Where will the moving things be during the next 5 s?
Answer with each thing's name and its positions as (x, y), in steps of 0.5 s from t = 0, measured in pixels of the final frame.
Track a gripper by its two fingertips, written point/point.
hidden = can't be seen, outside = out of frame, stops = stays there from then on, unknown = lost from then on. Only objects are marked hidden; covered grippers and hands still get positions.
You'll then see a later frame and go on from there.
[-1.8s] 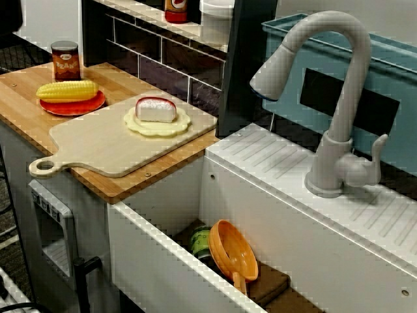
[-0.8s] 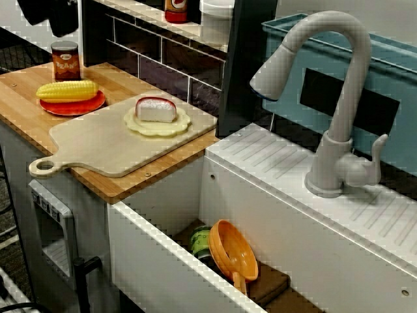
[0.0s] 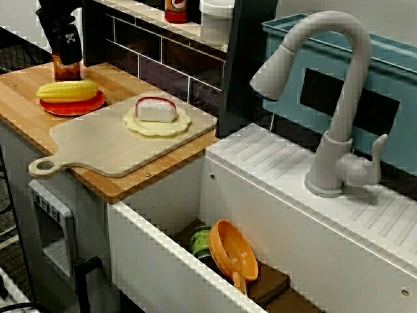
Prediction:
yellow corn cob: (68, 91) (68, 91) (68, 91) (68, 91) (68, 91) (68, 91) (68, 91) (67, 91) (67, 84) (64, 72) (61, 66)
black robot gripper: (73, 62)/(61, 47) (68, 57)/(57, 42) (71, 68)/(59, 52) (79, 81)/(65, 64) (78, 83)/(65, 66) (78, 87)/(64, 71) (79, 93)/(63, 76) (79, 97)/(64, 81) (79, 90)/(65, 77) (77, 77)/(62, 65) (73, 70)/(58, 58)

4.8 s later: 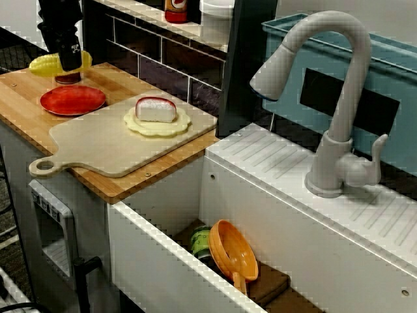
yellow corn cob: (61, 64) (60, 69) (58, 82) (58, 98) (72, 106) (77, 118) (74, 123) (82, 129) (87, 128) (89, 132) (90, 133)
black robot gripper: (73, 68)/(58, 57) (72, 74)/(57, 62) (70, 87)/(55, 73) (71, 104)/(54, 88) (85, 113)/(69, 96) (89, 126)/(74, 107) (86, 130)/(72, 112) (94, 137)/(79, 118) (100, 135)/(83, 117) (96, 138)/(79, 121) (91, 127)/(72, 112)

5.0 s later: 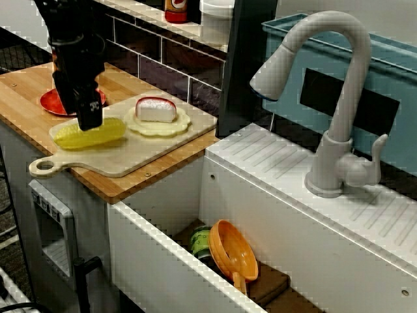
red and white sushi piece: (156, 110) (156, 110) (156, 110) (156, 110) (156, 110) (156, 110) (156, 110) (156, 109) (157, 109) (158, 109) (147, 102)
black robot gripper: (91, 127)/(72, 112) (94, 99)/(77, 84) (118, 85)/(104, 69) (133, 90)/(121, 72) (144, 96)/(134, 78) (150, 101)/(141, 84) (155, 110)/(145, 92) (156, 111)/(145, 94) (156, 114)/(146, 99) (156, 117)/(147, 105) (145, 110)/(135, 99)

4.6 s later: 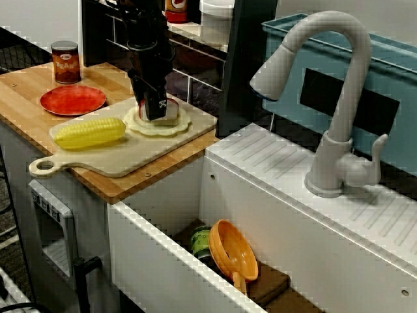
red and white sushi piece: (158, 109) (144, 100) (125, 88) (101, 74) (87, 70) (79, 71) (74, 74) (70, 81) (68, 90) (68, 99) (68, 99)
black robot gripper: (156, 117)/(147, 106) (142, 108)/(131, 97) (123, 95)/(112, 85) (100, 81)/(87, 71) (86, 76)/(73, 67) (78, 78)/(65, 68) (73, 80)/(61, 70) (69, 88)/(57, 78) (69, 94)/(54, 82) (72, 95)/(53, 80) (74, 87)/(55, 73)

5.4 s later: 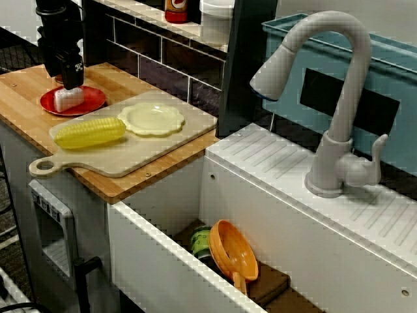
black robot gripper: (74, 87)/(55, 73) (72, 83)/(53, 71) (74, 82)/(55, 70) (84, 93)/(64, 80) (92, 108)/(73, 94) (91, 117)/(74, 101) (90, 122)/(74, 105) (92, 128)/(76, 111) (94, 134)/(78, 117) (96, 137)/(78, 119) (96, 139)/(79, 120)

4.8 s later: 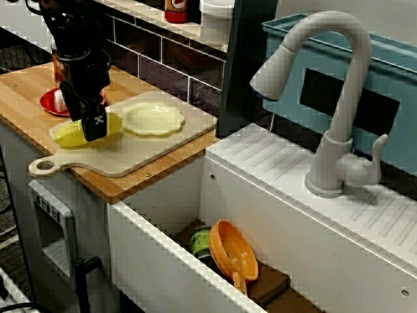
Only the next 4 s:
yellow corn cob: (88, 130) (87, 129) (87, 124) (94, 101) (114, 95) (130, 106) (134, 111) stops
black robot gripper: (96, 138)/(78, 119) (95, 139)/(79, 122) (95, 134)/(79, 117) (102, 109)/(85, 95) (123, 102)/(106, 89) (139, 114)/(121, 100) (144, 114)/(123, 100) (141, 114)/(118, 100) (132, 113)/(109, 100)

